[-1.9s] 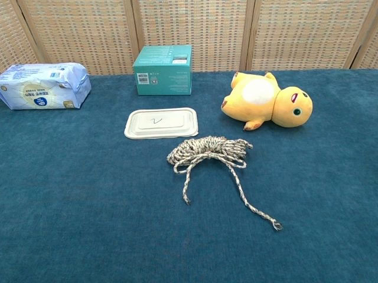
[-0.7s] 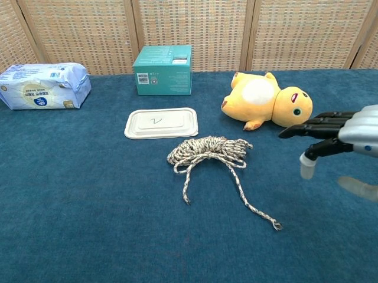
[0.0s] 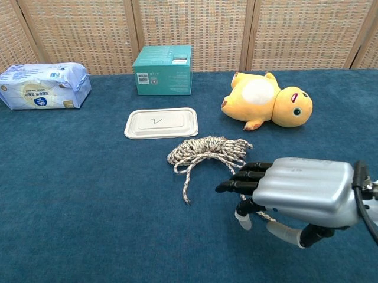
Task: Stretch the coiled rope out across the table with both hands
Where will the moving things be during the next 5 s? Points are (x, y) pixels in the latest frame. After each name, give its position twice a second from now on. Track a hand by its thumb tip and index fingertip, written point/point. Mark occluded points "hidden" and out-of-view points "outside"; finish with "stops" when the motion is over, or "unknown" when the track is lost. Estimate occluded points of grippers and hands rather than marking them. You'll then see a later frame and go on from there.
left robot hand: outside outside outside outside outside outside outside outside outside (7, 162)/(47, 82) (97, 165)/(133, 134)
right robot hand: (268, 226)/(247, 228) (278, 226)/(261, 229) (301, 200)/(282, 199) (299, 202)/(282, 190) (287, 203)/(276, 189) (287, 204)/(279, 192) (287, 206)/(281, 196) (286, 204)/(283, 197) (285, 198)/(283, 193) (289, 183)/(288, 179) (286, 183)/(284, 179)

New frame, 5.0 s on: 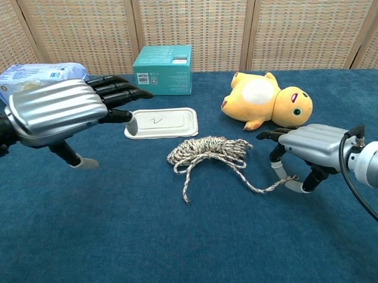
coiled braided rope: (214, 156) (214, 156) (214, 156) (214, 156) (214, 156) (214, 156) (214, 156) (214, 154) (205, 157) (198, 160) (196, 162)
left robot hand: (97, 165)/(133, 134) (148, 177)/(175, 165) (167, 188)/(185, 181) (177, 198)/(190, 194) (180, 204)/(189, 201) (181, 205)/(185, 203) (182, 204)/(184, 202) (163, 183)/(162, 181) (101, 154)/(100, 151) (45, 139)/(43, 137) (15, 145)/(26, 113)
right robot hand: (286, 183)/(284, 179) (287, 176)/(285, 172) (287, 177)/(286, 173) (289, 177)/(287, 173) (290, 177)/(288, 173) (291, 177)/(289, 173) (292, 178)/(290, 174) (296, 171)/(294, 167) (327, 157)/(325, 153) (358, 148)/(356, 144) (373, 138)/(361, 110)

